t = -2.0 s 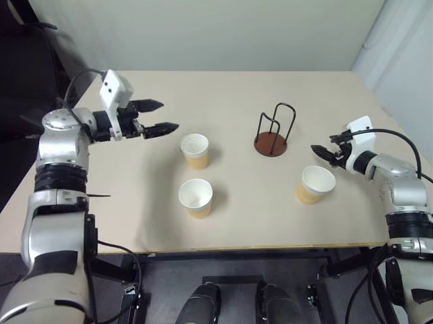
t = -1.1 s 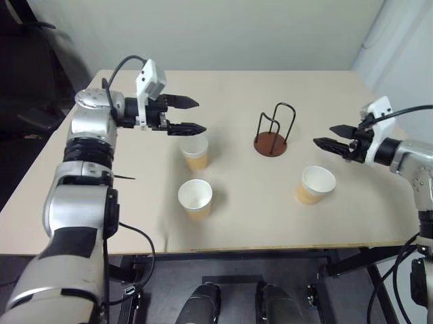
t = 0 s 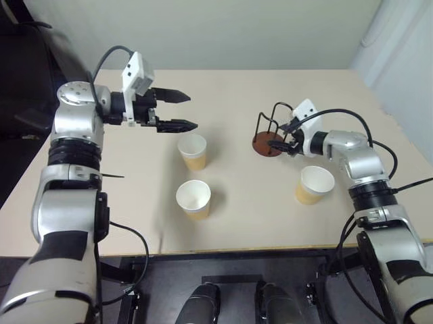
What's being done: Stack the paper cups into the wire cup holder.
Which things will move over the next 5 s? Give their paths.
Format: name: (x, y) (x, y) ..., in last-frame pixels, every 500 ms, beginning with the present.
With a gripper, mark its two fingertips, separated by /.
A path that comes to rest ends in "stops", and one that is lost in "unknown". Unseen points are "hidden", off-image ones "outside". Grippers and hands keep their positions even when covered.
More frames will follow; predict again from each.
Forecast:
wire cup holder with brown base: (273, 133) (273, 133) (273, 138) (257, 157) (242, 174) (238, 177) (240, 174) (240, 176) (242, 173) stops
left gripper: (191, 99)/(198, 126) (191, 99)/(198, 126) (191, 99)/(198, 126) (191, 99)/(197, 126) (191, 99)/(197, 126) (191, 103)/(196, 131) (198, 136)/(196, 163) (200, 147)/(195, 174) (200, 146)/(196, 173) (202, 143)/(198, 171) (199, 135)/(196, 163)
right gripper: (279, 127)/(267, 142) (272, 130)/(260, 143) (273, 138)/(271, 140) (257, 158)/(256, 160) (243, 175)/(242, 178) (239, 178)/(239, 182) (243, 176)/(242, 180) (246, 169)/(243, 189) (249, 157)/(247, 184) (264, 145)/(260, 174) (281, 124)/(273, 155)

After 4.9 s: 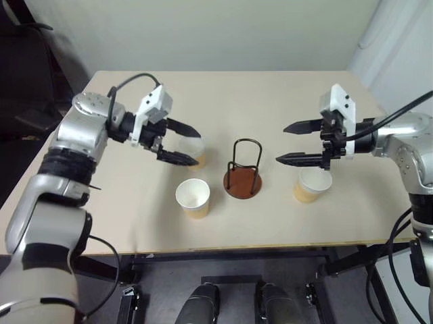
tan and white paper cup: (194, 151) (194, 151) (194, 151) (194, 151) (194, 151) (191, 148) (188, 147) (221, 102) (240, 107) (242, 125) (239, 136)
left gripper: (202, 136)/(199, 163) (186, 131)/(182, 159) (184, 130)/(177, 159) (188, 136)/(178, 163) (193, 142)/(183, 168) (189, 154)/(185, 161) (187, 158)/(184, 160) (219, 115)/(217, 118) (234, 118)/(233, 122) (234, 134)/(233, 139) (231, 145)/(229, 150)
right gripper: (283, 130)/(275, 159) (273, 100)/(265, 136) (271, 86)/(262, 125) (273, 86)/(264, 124) (274, 86)/(265, 125) (274, 88)/(266, 127) (277, 88)/(269, 126) (291, 95)/(284, 132) (304, 98)/(297, 135) stops

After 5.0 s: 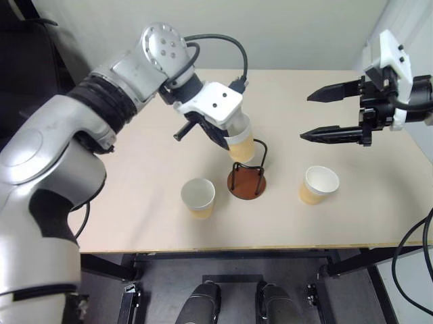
tan and white paper cup: (239, 136) (235, 142) (242, 137) (251, 127) (255, 132) (259, 141) (258, 161) (258, 166) (255, 166) stops
left gripper: (231, 145)/(229, 150) (227, 149)/(225, 154) (234, 144)/(232, 149) (242, 135)/(240, 140) (246, 140)/(244, 145) (250, 147)/(248, 152) (259, 139)/(237, 161) (238, 112)/(228, 144) (216, 136)/(207, 165) (198, 125)/(194, 155) (191, 119)/(188, 149)
right gripper: (306, 99)/(300, 136) (304, 103)/(298, 140) (304, 103)/(298, 140) (304, 104)/(298, 141) (305, 104)/(298, 140) (307, 103)/(299, 140) (307, 104)/(300, 140) (315, 123)/(309, 157) (322, 167)/(321, 200) (317, 169)/(320, 201) (316, 187)/(321, 207)

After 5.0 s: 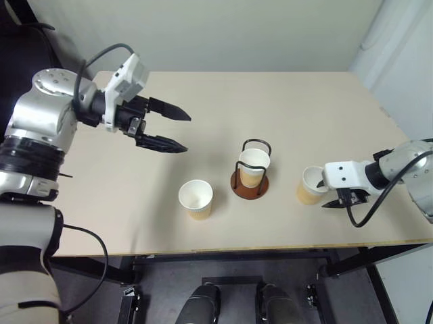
tan and white paper cup: (315, 184) (306, 157) (297, 130) (281, 124) (270, 133) (267, 142) (265, 148) (258, 158) (256, 161) stops
left gripper: (191, 119)/(188, 149) (191, 120)/(188, 149) (190, 121)/(188, 150) (190, 122)/(187, 150) (191, 120)/(189, 149) (193, 120)/(190, 150) (194, 121)/(190, 151) (194, 121)/(191, 151) (196, 121)/(192, 151) (207, 135)/(198, 168) (203, 155)/(194, 184)
right gripper: (316, 187)/(321, 207) (308, 164)/(309, 177) (300, 140)/(298, 147) (284, 135)/(281, 139) (273, 144)/(269, 148) (270, 153)/(267, 157) (269, 160)/(267, 164) (261, 156)/(265, 175) (255, 142)/(257, 168) (275, 133)/(276, 160) (290, 131)/(290, 158)

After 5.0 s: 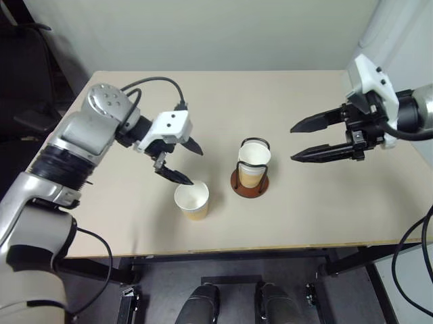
tan and white paper cup: (195, 198) (195, 198) (195, 198) (185, 195) (185, 163) (206, 136) (235, 126) (244, 130) (251, 133) (254, 136) (256, 140)
left gripper: (203, 155)/(194, 184) (204, 161)/(195, 190) (202, 175)/(193, 198) (193, 181)/(191, 188) (192, 151)/(191, 155) (213, 124)/(211, 128) (246, 114)/(243, 118) (255, 118)/(253, 123) (262, 122)/(260, 126) (265, 125)/(263, 129) (268, 129)/(265, 133)
right gripper: (290, 131)/(290, 158) (292, 133)/(293, 160) (293, 133)/(294, 160) (293, 134)/(294, 160) (293, 125)/(293, 152) (295, 122)/(295, 147) (305, 124)/(304, 148) (308, 127)/(307, 151) (312, 128)/(311, 153) stops

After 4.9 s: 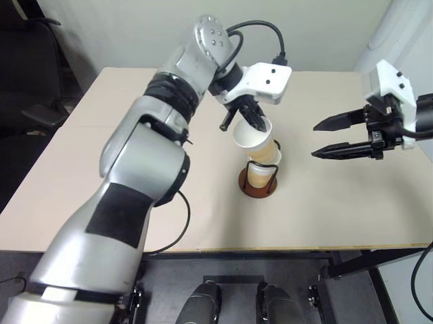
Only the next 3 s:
tan and white paper cup: (256, 140) (257, 142) (263, 158) (260, 157) (258, 157) stops
left gripper: (267, 128)/(265, 132) (269, 131)/(267, 135) (295, 95)/(285, 132) (247, 107)/(246, 136) (211, 122)/(213, 145) (178, 123)/(184, 142) (156, 117)/(165, 134)
right gripper: (313, 130)/(311, 154) (313, 131)/(311, 156) (319, 132)/(316, 157) (309, 133)/(304, 155) (307, 131)/(300, 149) (311, 130)/(303, 146) (311, 132)/(302, 146)

